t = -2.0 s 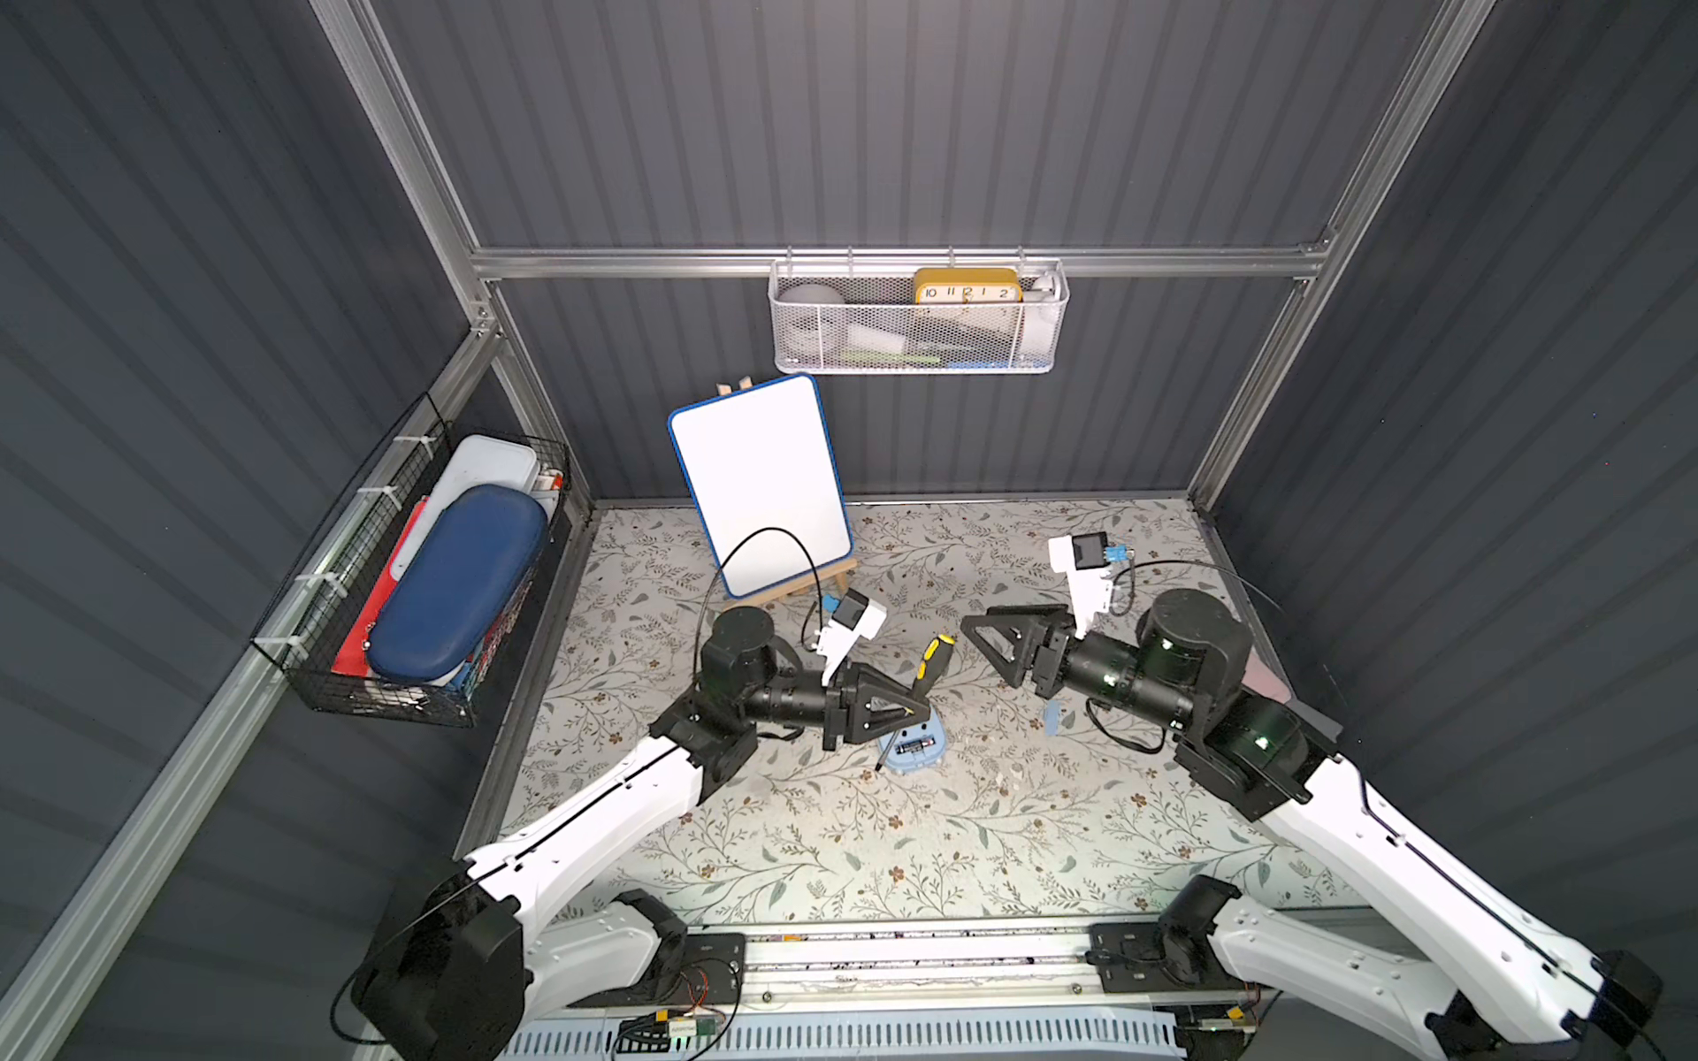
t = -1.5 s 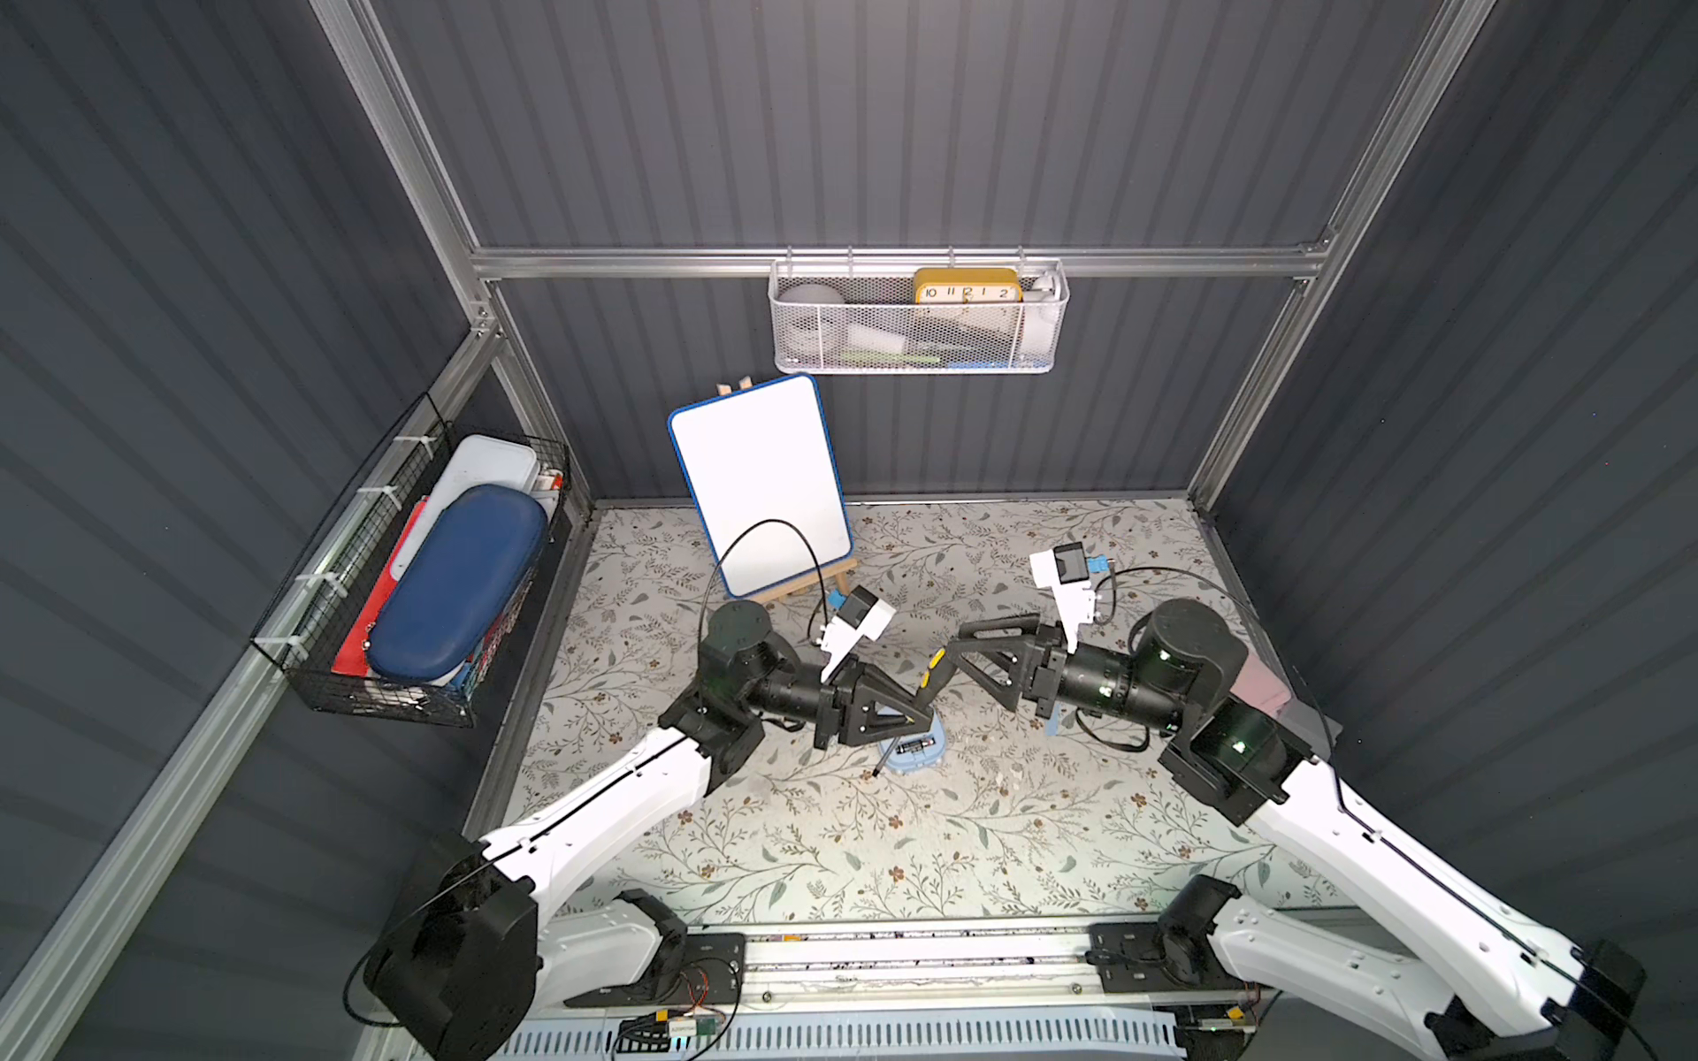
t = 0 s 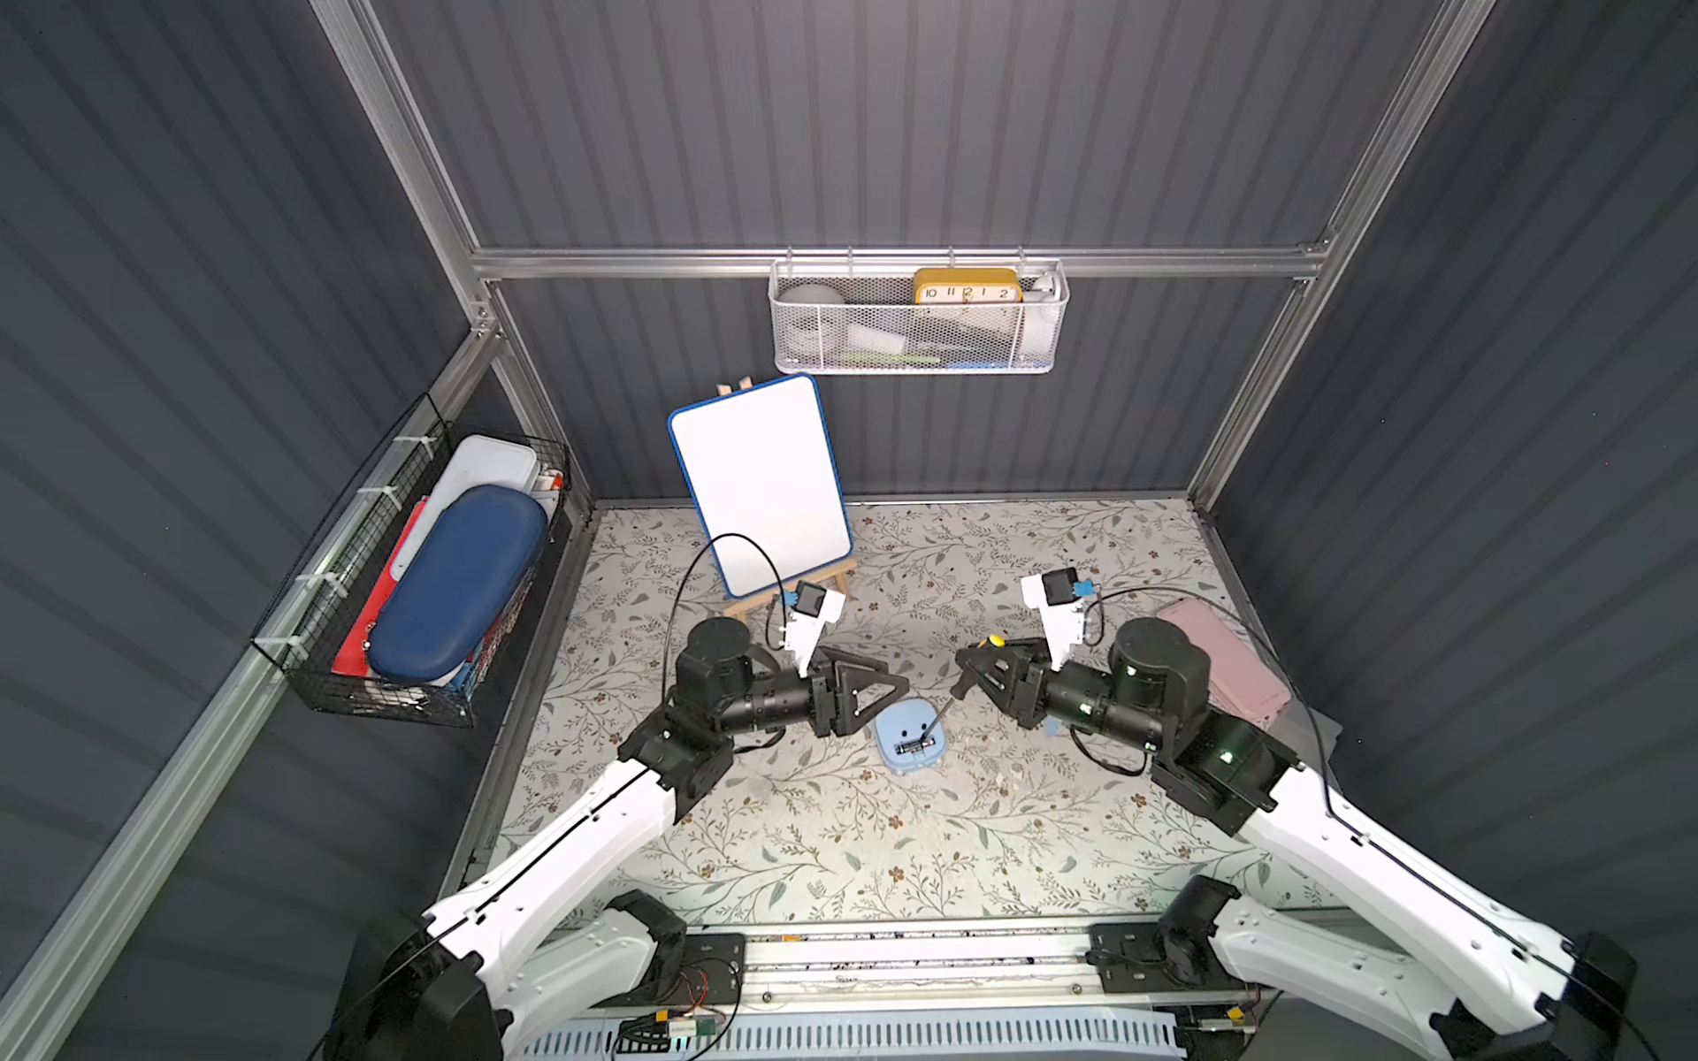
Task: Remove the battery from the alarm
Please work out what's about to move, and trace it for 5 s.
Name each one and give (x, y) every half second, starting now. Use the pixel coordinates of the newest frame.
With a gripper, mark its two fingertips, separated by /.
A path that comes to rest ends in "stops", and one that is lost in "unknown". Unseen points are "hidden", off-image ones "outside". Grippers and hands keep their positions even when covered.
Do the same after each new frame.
robot's left gripper: (885, 667)/(903, 683) (852, 717)/(871, 711) (861, 702)/(877, 697) (868, 690)/(889, 687) (871, 717)/(892, 716) stops
robot's right gripper: (958, 655)/(967, 650) (964, 677)/(975, 673) (957, 665)/(970, 662) (951, 662)/(963, 658) (943, 670)/(955, 665) (947, 679)/(959, 673) stops

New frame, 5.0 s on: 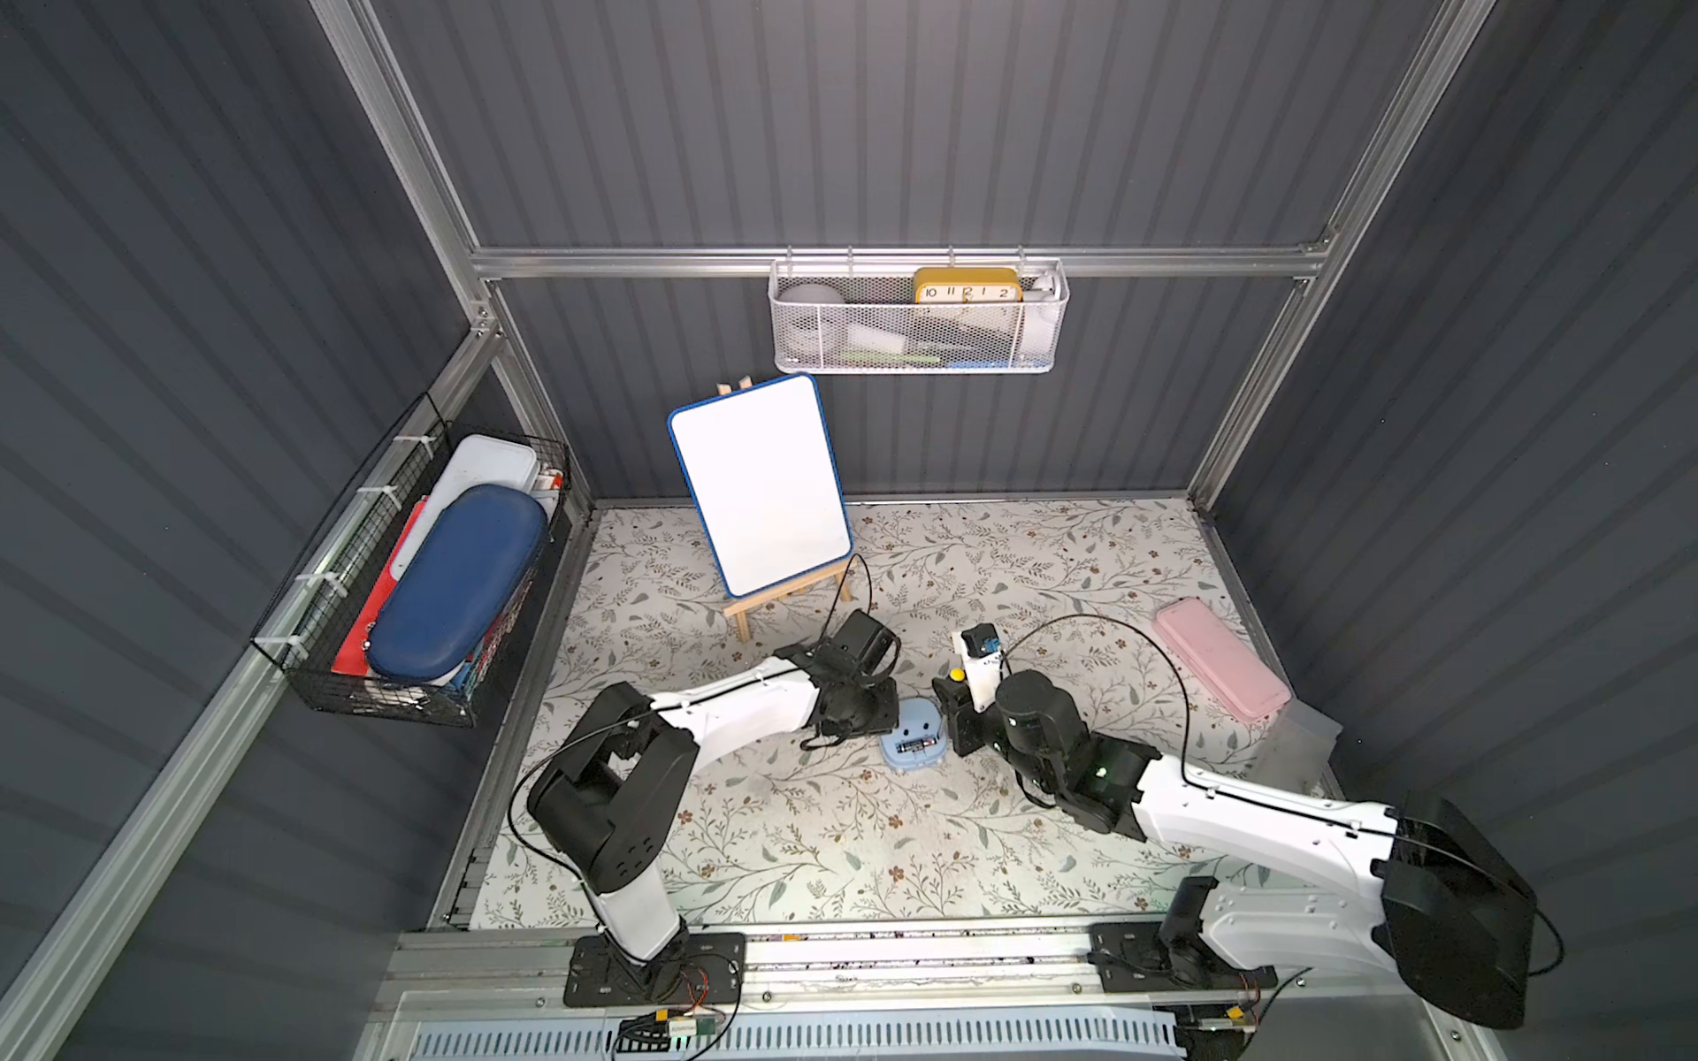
black and yellow screwdriver: (942, 708) (942, 710) (942, 712) (946, 713) (957, 711) (967, 709) (972, 709) (970, 710) (967, 710) (974, 712) (989, 714)
robot's right gripper: (936, 682)/(949, 675) (933, 689)/(947, 681) (929, 687)/(943, 680) (944, 686)/(958, 681) (972, 685)/(985, 683) (974, 682)/(984, 682) (981, 682)/(991, 683) (981, 685)/(990, 686) (982, 680)/(990, 683) (985, 671)/(993, 674) (1007, 652)/(1018, 656)

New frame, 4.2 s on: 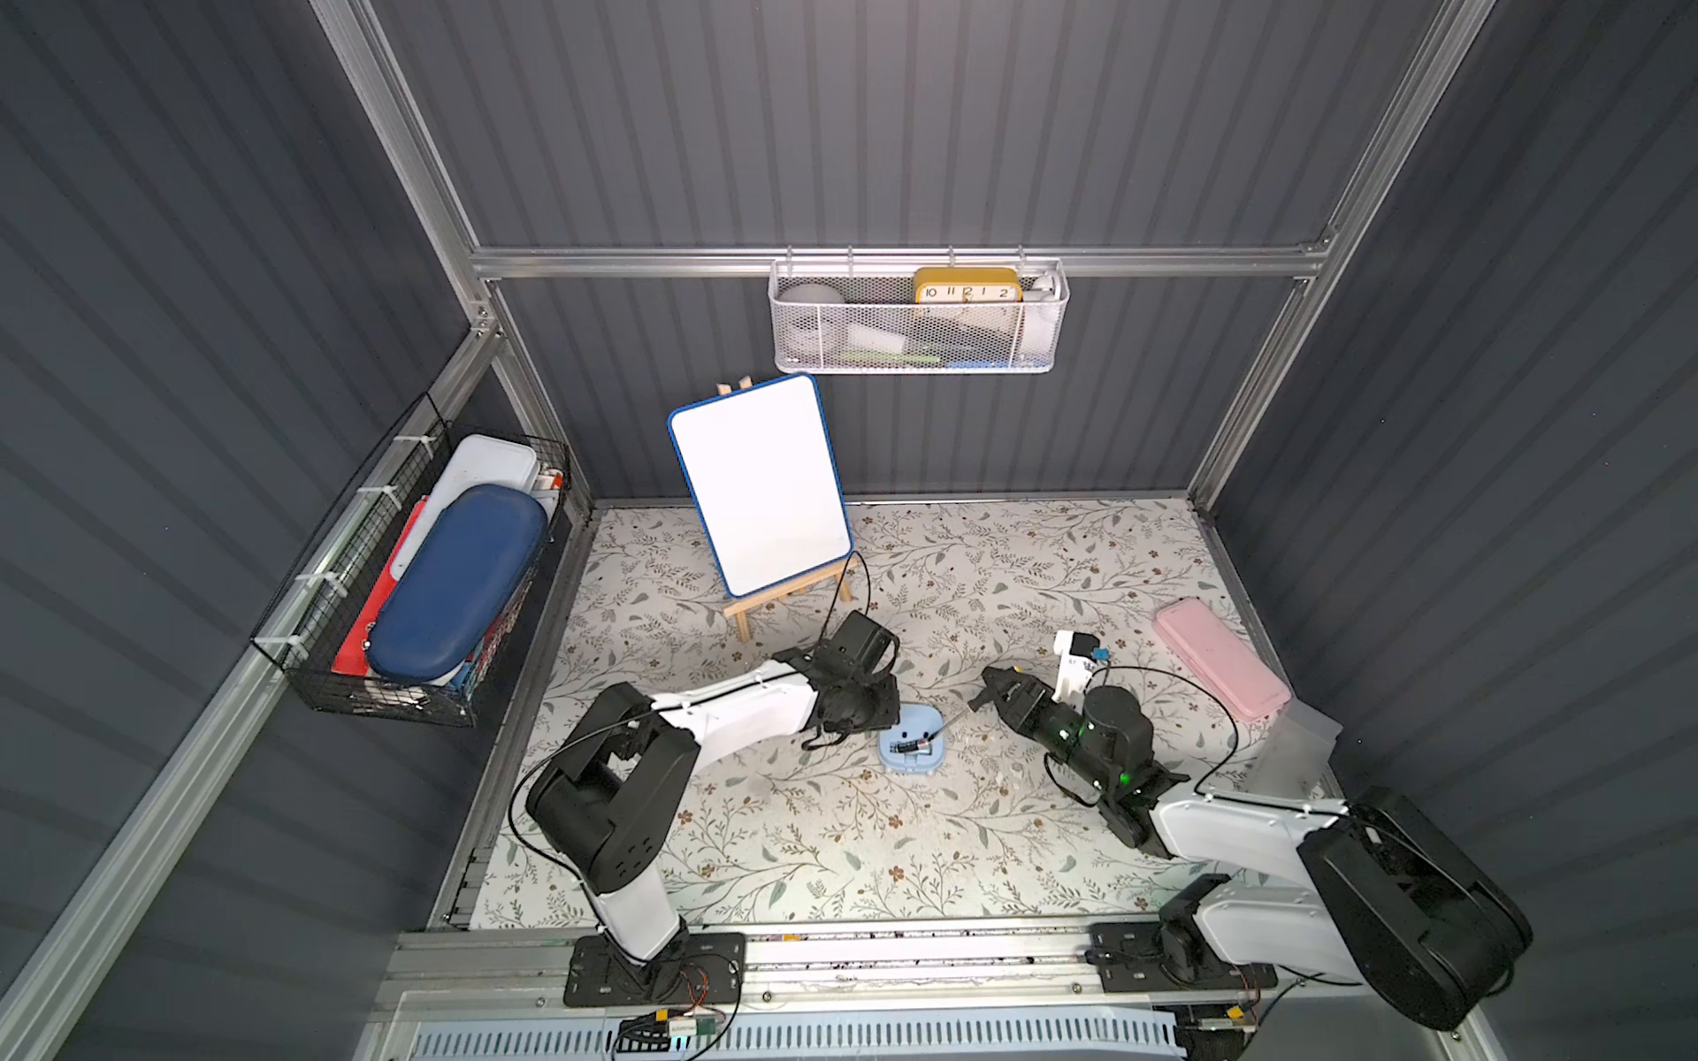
black and yellow screwdriver: (966, 711) (980, 713) (995, 715) (1002, 723) stops
robot's left gripper: (882, 713)/(892, 712) (883, 713)/(892, 712) (874, 716)/(887, 715) (860, 706)/(877, 704) (854, 710)/(875, 708) (840, 721)/(871, 717) (838, 713)/(870, 709) (857, 779)/(857, 779) (886, 795)/(886, 795) (893, 779)/(893, 779) (886, 770)/(886, 770)
robot's right gripper: (984, 674)/(992, 676) (994, 669)/(1002, 672) (991, 606)/(1005, 608) (993, 709)/(1007, 709) (992, 714)/(1006, 713) (986, 713)/(1012, 711) (930, 733)/(956, 719) (920, 685)/(920, 685) (925, 689)/(925, 689) (936, 717)/(936, 717) (940, 715)/(953, 709)

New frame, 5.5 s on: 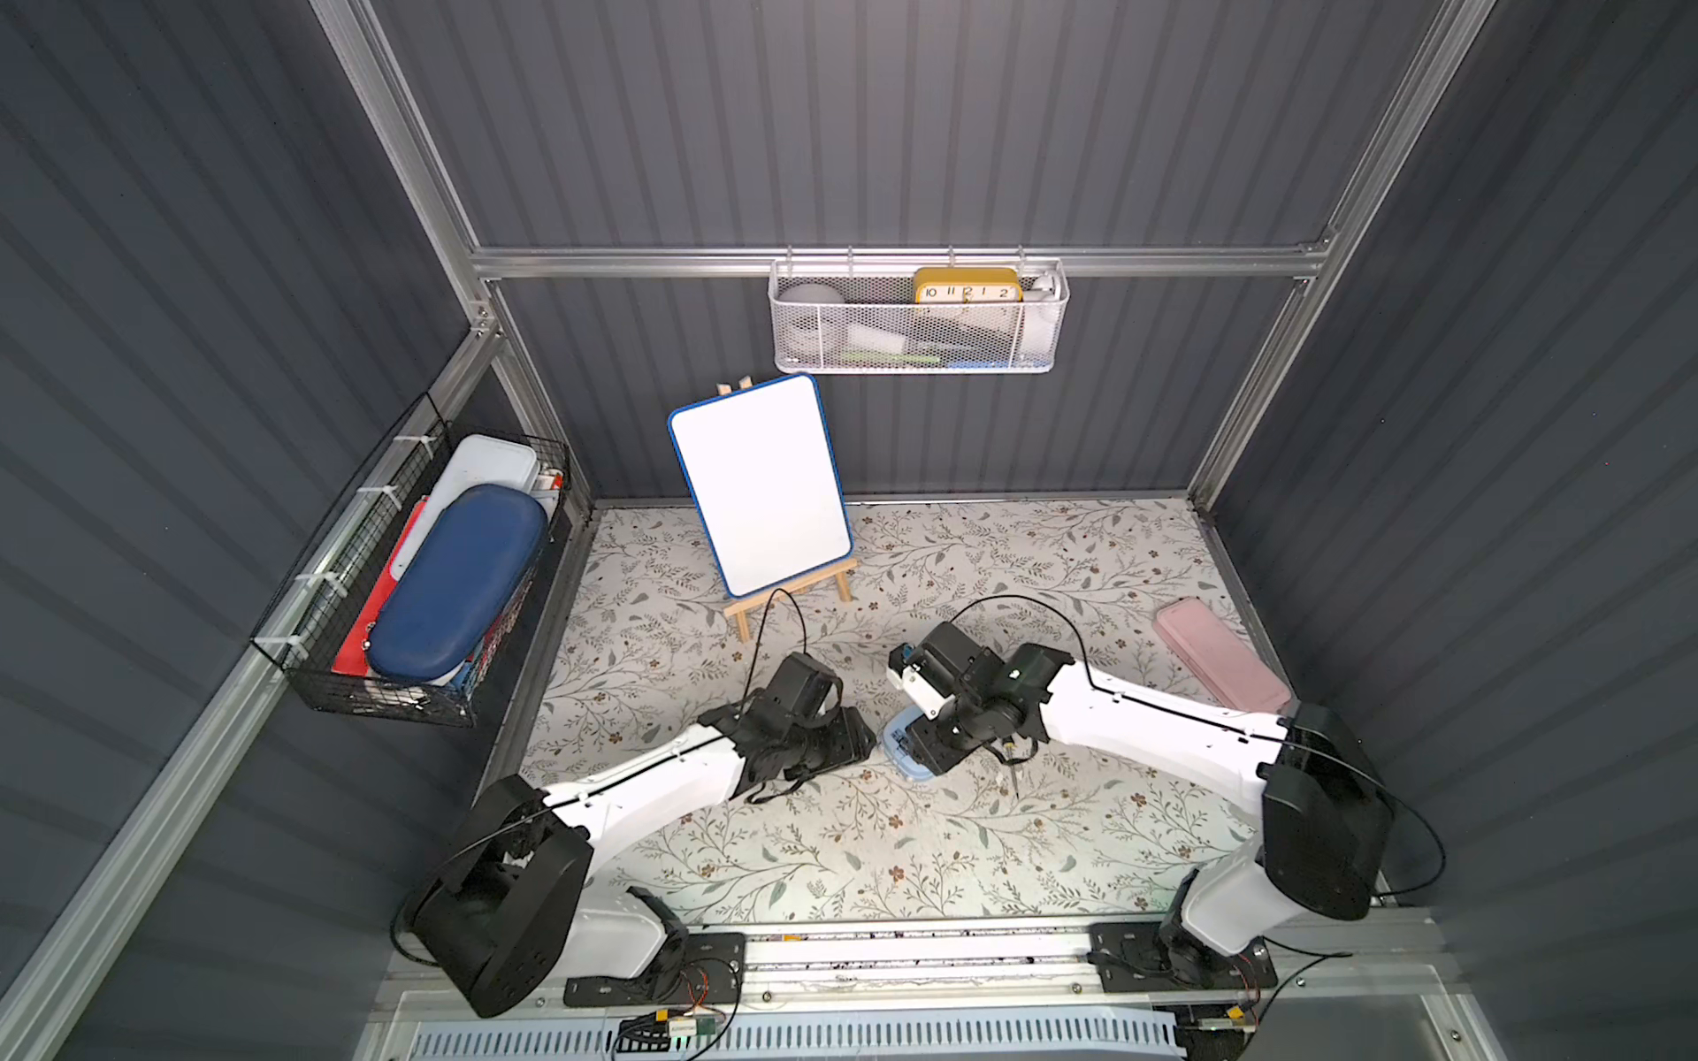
robot's left gripper: (837, 750)/(871, 739) (798, 737)/(835, 723) stops

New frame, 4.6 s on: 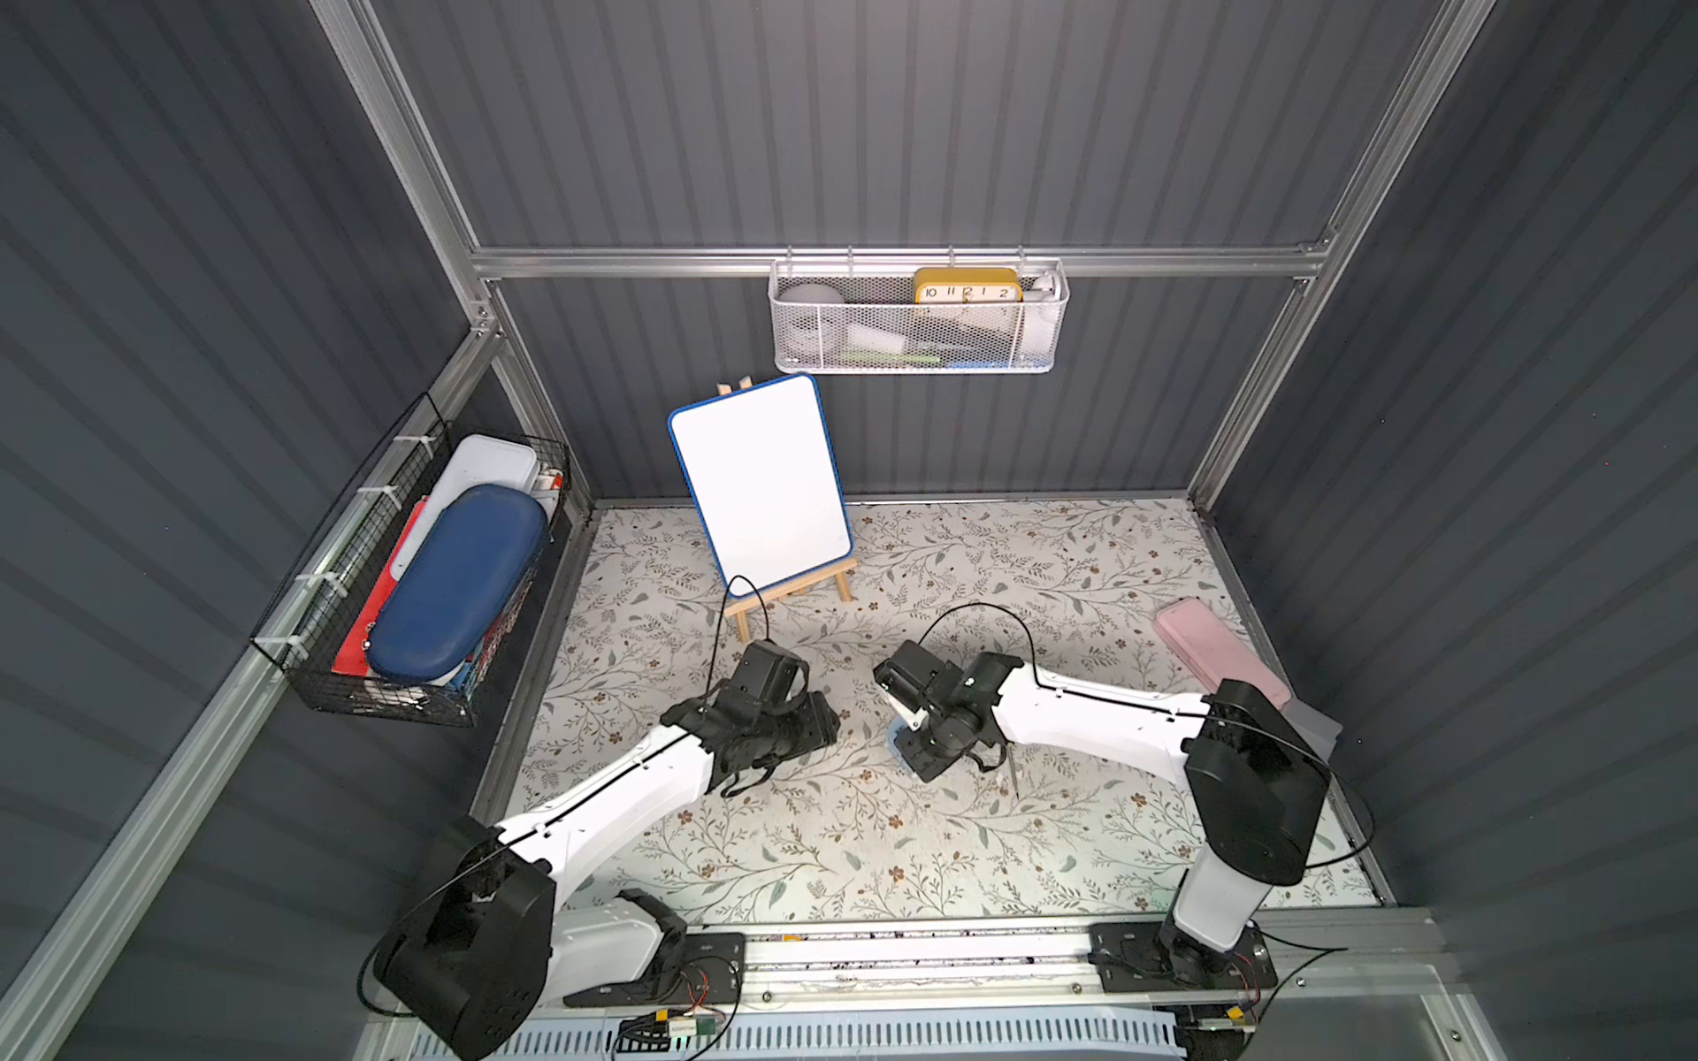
robot's right gripper: (915, 759)/(929, 746) (915, 758)/(924, 750) (918, 756)/(924, 750) (930, 737)/(937, 732) (972, 715)/(979, 712) (973, 727)/(981, 724) (972, 736)/(984, 732) (973, 733)/(987, 728) (1016, 697)/(1032, 695) (1038, 707)/(1051, 708) (1038, 716)/(1050, 716)

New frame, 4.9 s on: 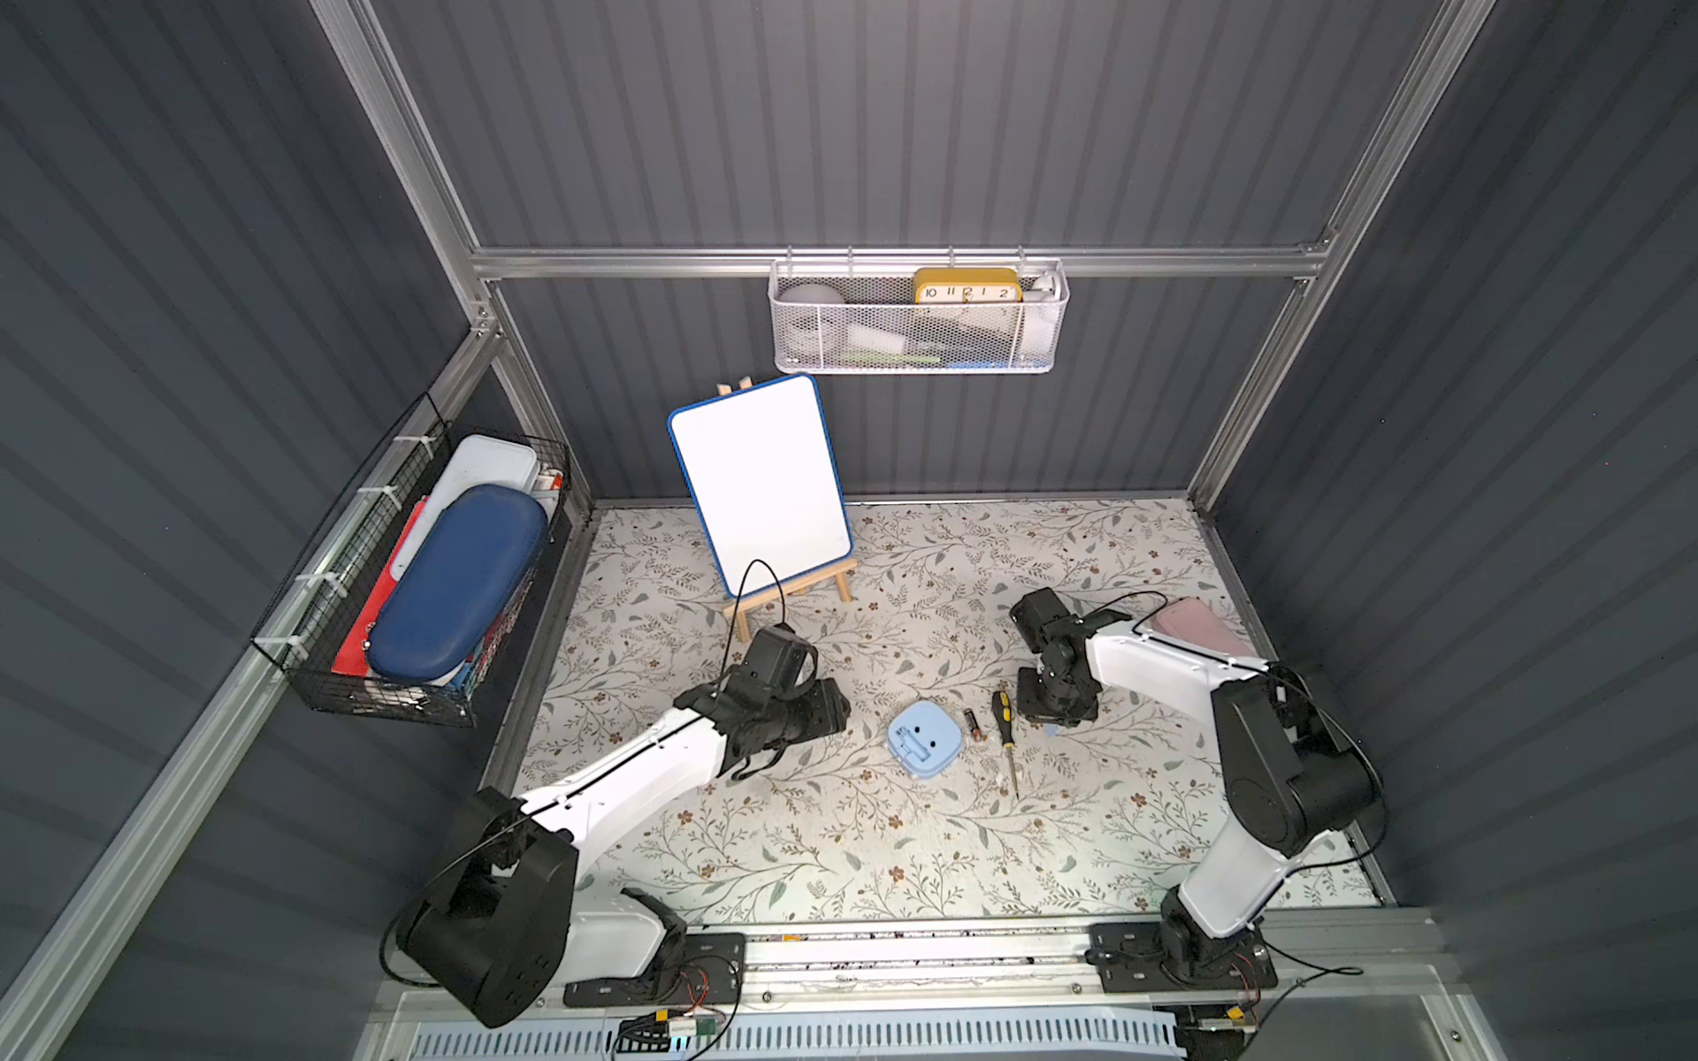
robot's left gripper: (810, 715)/(846, 706) (810, 715)/(846, 706) (810, 715)/(846, 705) (824, 691)/(860, 685) (870, 666)/(897, 668) (891, 683)/(912, 681) (897, 686)/(915, 682) (906, 694)/(919, 690) (909, 685)/(915, 682) stops
robot's right gripper: (1038, 716)/(1050, 716) (1040, 716)/(1047, 717) (1044, 718)/(1048, 718) (1027, 713)/(1031, 713) (957, 727)/(961, 725) (936, 734)/(939, 731) (920, 722)/(923, 719) (907, 711)/(910, 708) (907, 709)/(910, 706) (908, 707)/(911, 704) (897, 698)/(909, 690)

